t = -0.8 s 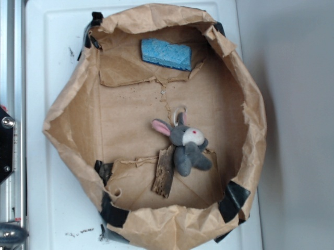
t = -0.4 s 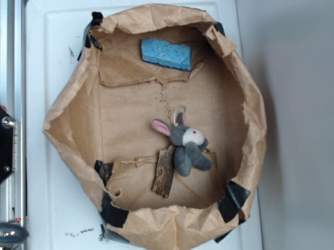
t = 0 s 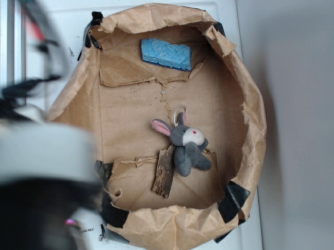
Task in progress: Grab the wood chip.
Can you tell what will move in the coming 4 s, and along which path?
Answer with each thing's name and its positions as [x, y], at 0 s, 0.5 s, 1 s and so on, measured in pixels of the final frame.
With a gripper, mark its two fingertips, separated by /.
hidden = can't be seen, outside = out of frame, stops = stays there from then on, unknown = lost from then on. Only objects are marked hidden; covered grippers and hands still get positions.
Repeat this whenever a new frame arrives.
brown wood chip: [164, 171] [164, 171] [164, 171] [164, 171] [164, 171] hidden [179, 161] [182, 159] [183, 150]
gray plush bunny: [187, 145] [187, 145] [187, 145] [187, 145] [186, 145] [185, 144] [197, 140] [211, 132] [216, 129]
black robot gripper: outside outside [149, 154]/[183, 141] [141, 154]/[176, 144] [138, 157]/[173, 150] [143, 164]/[174, 160] [161, 167]/[183, 166] [171, 162]/[190, 164] [172, 151]/[191, 155]

